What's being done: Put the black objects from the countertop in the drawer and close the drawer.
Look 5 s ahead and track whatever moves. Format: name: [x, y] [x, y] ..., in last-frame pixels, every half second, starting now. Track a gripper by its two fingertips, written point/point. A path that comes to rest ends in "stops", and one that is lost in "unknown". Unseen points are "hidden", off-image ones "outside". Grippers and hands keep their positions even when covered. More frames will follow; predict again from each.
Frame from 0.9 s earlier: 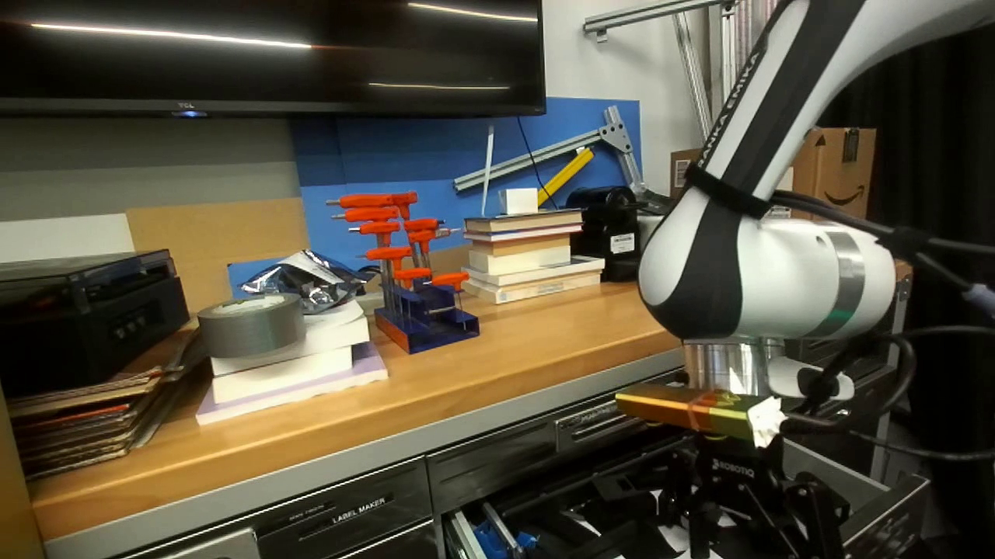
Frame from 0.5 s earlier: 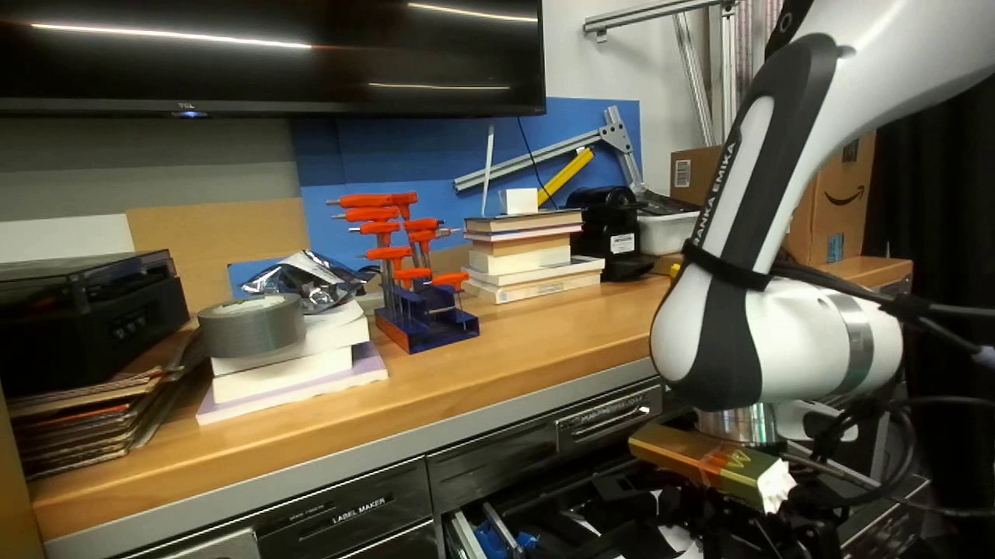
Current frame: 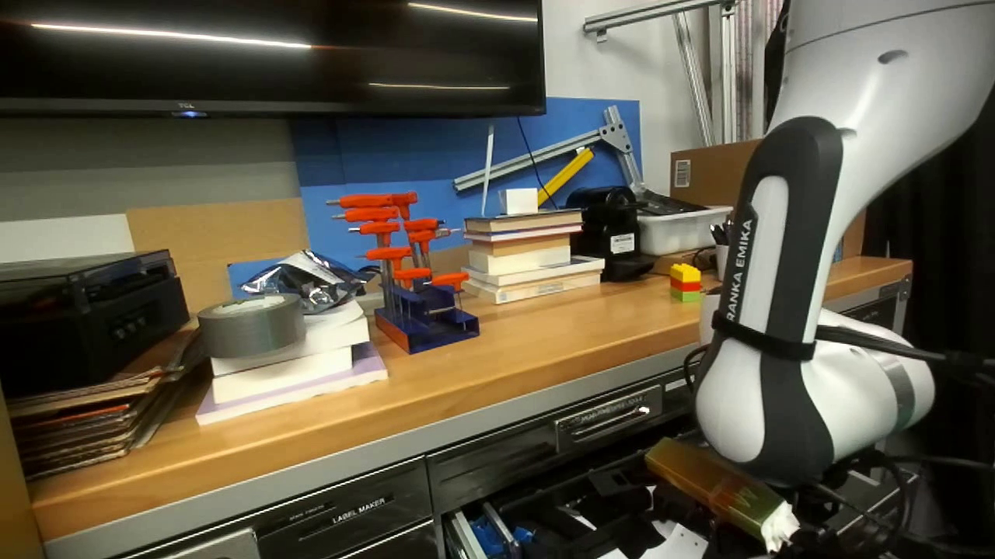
black metal drawer: [693, 523] [658, 520] [613, 512] [604, 511] stops
gripper: outside/[727, 554] outside/[714, 506] [731, 524]/[683, 468] [719, 516]/[671, 462] [728, 489]/[670, 446] [748, 519]/[672, 478] [811, 553]/[705, 512] outside/[726, 551] outside outside outside

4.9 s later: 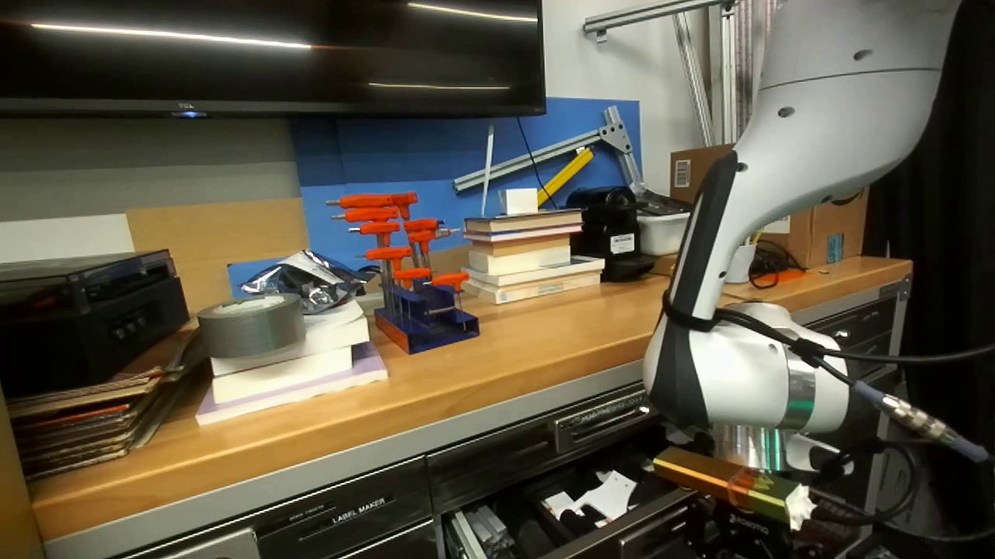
black metal drawer: [600, 508] [594, 501] [594, 489] stops
gripper: outside outside outside/[670, 523] [714, 557]/[660, 520] [723, 524]/[661, 490] [710, 448]/[641, 420] [729, 347]/[653, 320] [794, 278]/[715, 246] [908, 216]/[831, 192] outside/[963, 198] [979, 180]/[917, 203]

